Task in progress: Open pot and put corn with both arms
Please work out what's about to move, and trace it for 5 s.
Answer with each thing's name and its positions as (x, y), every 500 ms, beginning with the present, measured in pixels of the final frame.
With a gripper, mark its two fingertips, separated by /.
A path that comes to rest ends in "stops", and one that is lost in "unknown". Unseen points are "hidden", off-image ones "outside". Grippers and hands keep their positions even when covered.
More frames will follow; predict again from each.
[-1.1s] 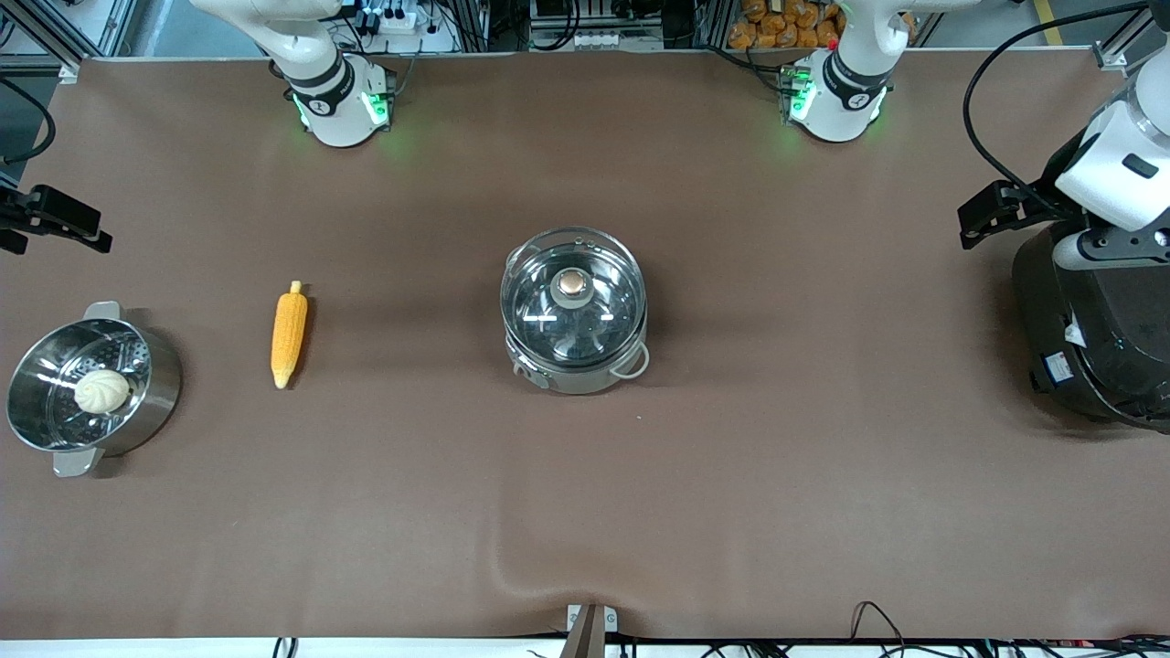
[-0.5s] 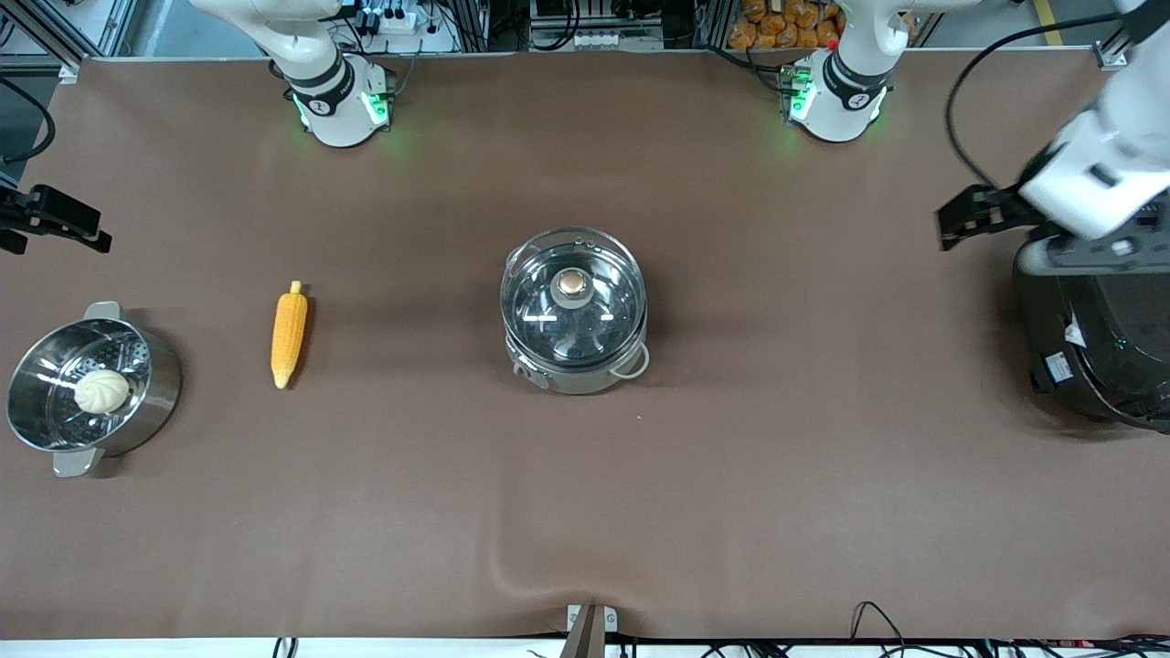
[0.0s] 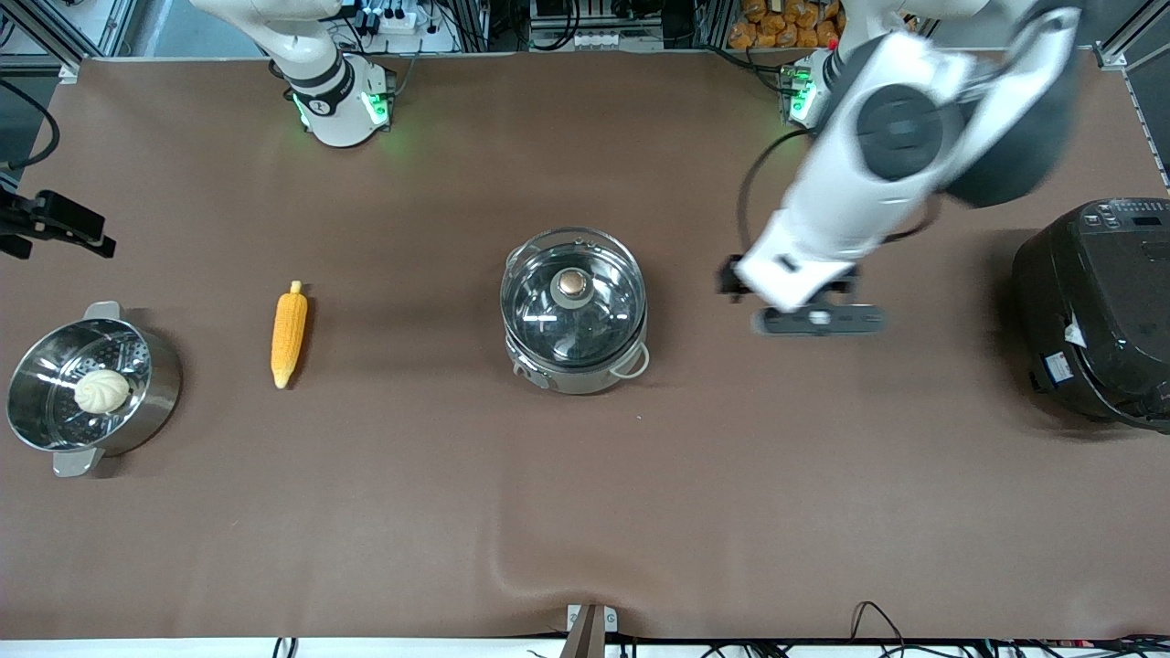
yellow corn cob: (289, 334) (289, 334) (289, 334) (289, 334) (289, 334) (289, 334) (289, 334) (289, 334) (299, 337) (352, 340) (508, 318)
glass pot lid with knob: (572, 294) (572, 294) (572, 294) (572, 294) (572, 294) (572, 294) (572, 294) (597, 292) (703, 304) (852, 348) (875, 365)
robot's left gripper: (736, 298)/(804, 296) (620, 283)/(680, 276) (602, 289)/(656, 277) (559, 286)/(609, 266) (548, 294)/(596, 273) (552, 294)/(589, 278) (555, 291)/(581, 280) (557, 283)/(584, 272) (702, 290)/(737, 282) (842, 345)/(876, 341) (873, 365)/(902, 361)
robot's right gripper: (33, 252)/(110, 251) (102, 301)/(168, 300) (178, 338)/(234, 337) (207, 349)/(259, 349) (247, 343)/(294, 342) (254, 338)/(300, 337) (255, 336)/(301, 335) (268, 329)/(308, 329) (279, 327)/(298, 327) (346, 337)/(365, 338) (512, 301)/(532, 303)

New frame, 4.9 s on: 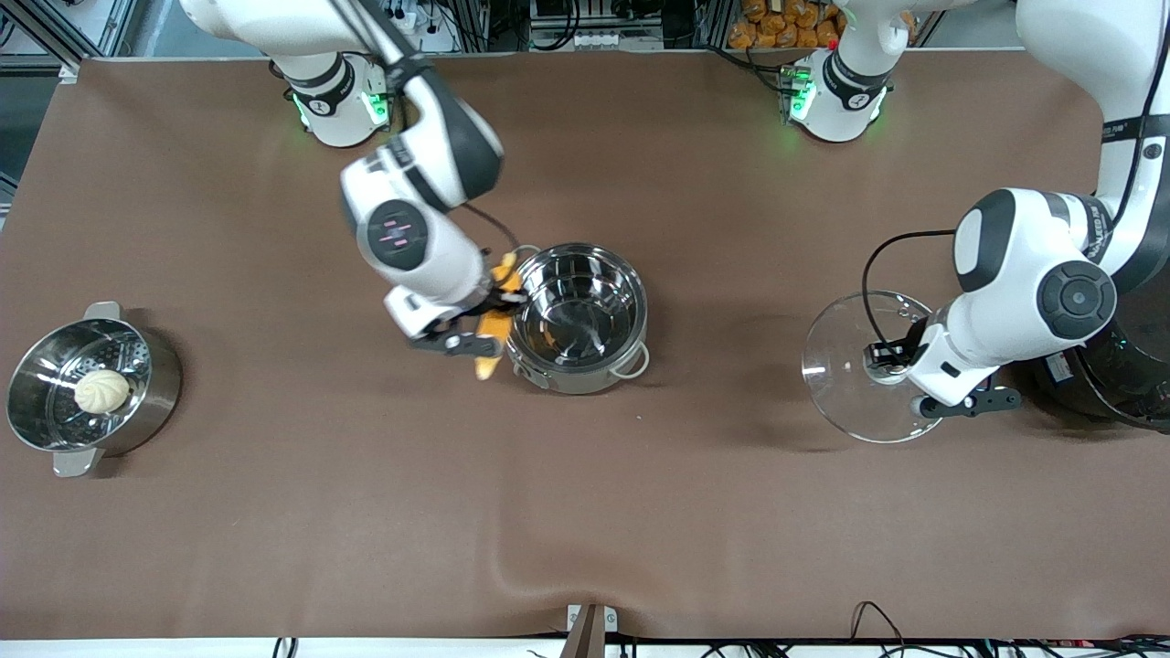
yellow corn cob: (495, 318) (541, 318) (574, 316) stops
glass pot lid with knob: (877, 366) (870, 362) (871, 365) (853, 373) stops
robot's left gripper: (873, 363)/(903, 359) (852, 353)/(879, 350) (863, 356)/(889, 353) (848, 367)/(874, 365) (845, 373)/(871, 371) (838, 376)/(878, 374) (872, 360)/(931, 357) (939, 284)/(1013, 277) (963, 244)/(1042, 235) (992, 233)/(1068, 223) (1007, 224)/(1086, 219)
robot's right gripper: (488, 309)/(509, 311) (559, 303)/(579, 307) (543, 301)/(594, 312) (416, 314)/(474, 323) (238, 344)/(305, 347) (92, 276)/(162, 283) (69, 273)/(140, 281) (66, 259)/(136, 267) stops

